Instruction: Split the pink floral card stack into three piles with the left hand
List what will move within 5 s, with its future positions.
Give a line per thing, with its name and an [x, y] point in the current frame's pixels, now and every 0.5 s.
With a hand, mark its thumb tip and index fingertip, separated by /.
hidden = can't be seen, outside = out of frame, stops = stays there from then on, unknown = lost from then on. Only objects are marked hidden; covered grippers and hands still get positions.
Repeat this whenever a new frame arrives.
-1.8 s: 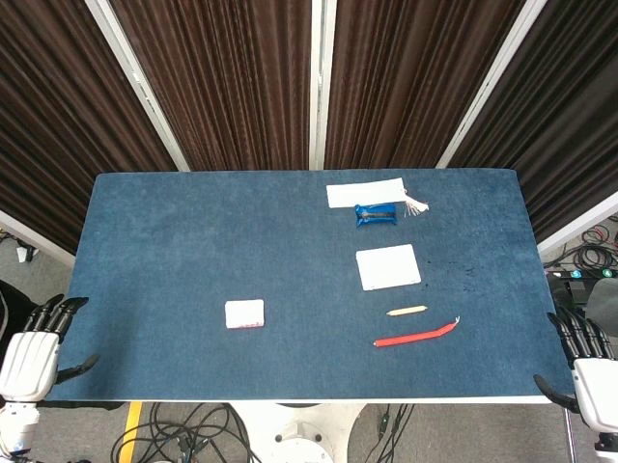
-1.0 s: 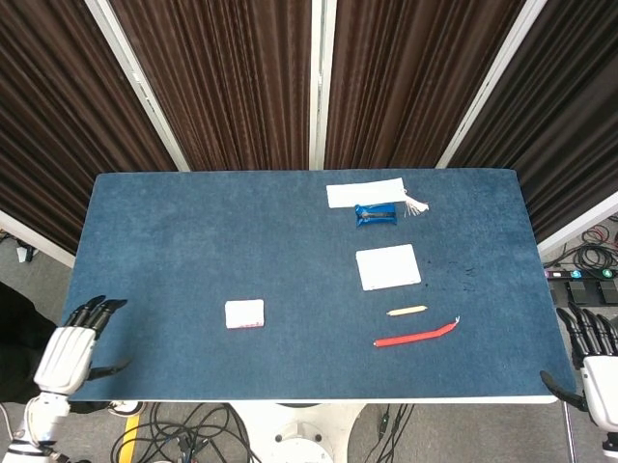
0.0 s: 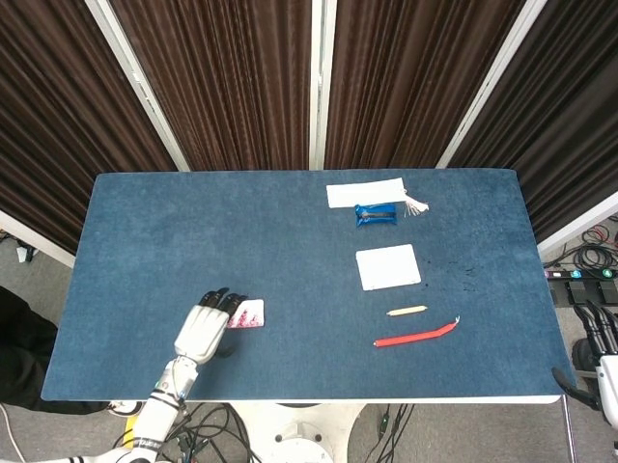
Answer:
pink floral card pile: [244, 313] [244, 313] [244, 313] [244, 313] [244, 313] [245, 312] [245, 311] [245, 310] [246, 309] [244, 305] [228, 283]
left robot hand: [234, 349]/[247, 297] [239, 342]/[254, 291] [243, 335]/[258, 287] [243, 330]/[252, 292] [243, 329]/[250, 294] [242, 327]/[248, 296] [242, 326]/[248, 296] [242, 325]/[245, 297] [242, 325]/[244, 298] [240, 320]/[242, 296] [226, 300]/[227, 275]

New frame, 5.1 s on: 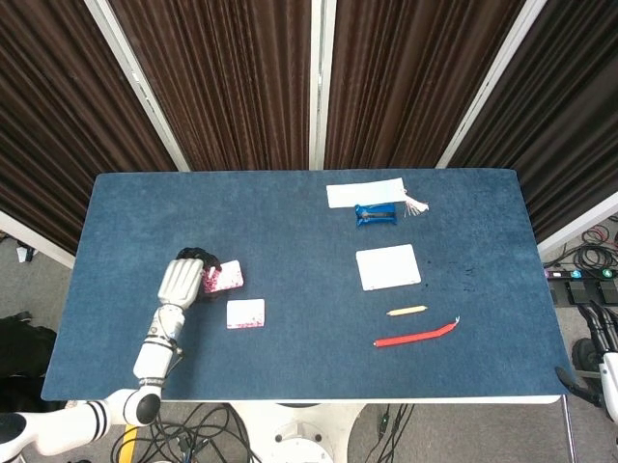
pink floral card pile: [222, 277] [208, 271] stops
left robot hand: [220, 294]/[220, 269] [210, 285]/[204, 264] [210, 287]/[207, 258] [224, 303]/[226, 267] [239, 333]/[243, 287] [243, 332]/[247, 288] [245, 330]/[248, 292] [246, 328]/[249, 294] [247, 327]/[248, 296] stops

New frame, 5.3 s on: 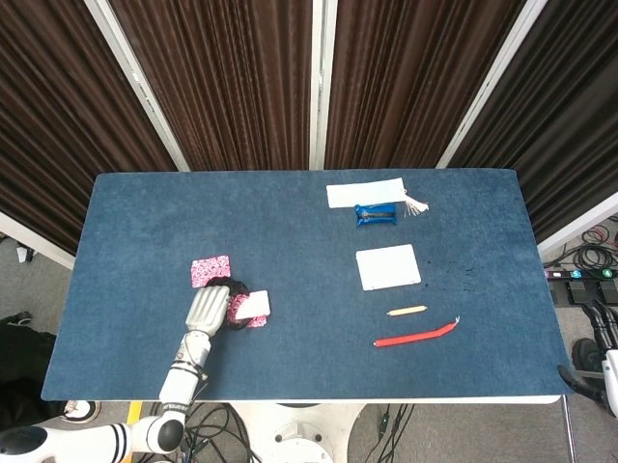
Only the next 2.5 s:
pink floral card pile: [249, 305] [261, 288] [272, 279] stops
left robot hand: [250, 320]/[248, 293] [261, 302]/[259, 277] [272, 293]/[270, 268] [273, 293]/[273, 261] [270, 295]/[271, 251] [215, 281]/[213, 236]
right robot hand: [559, 366]/[583, 306] [563, 365]/[590, 306] [565, 365]/[593, 306] [568, 366]/[595, 306] [571, 367]/[599, 306] [555, 365]/[579, 304]

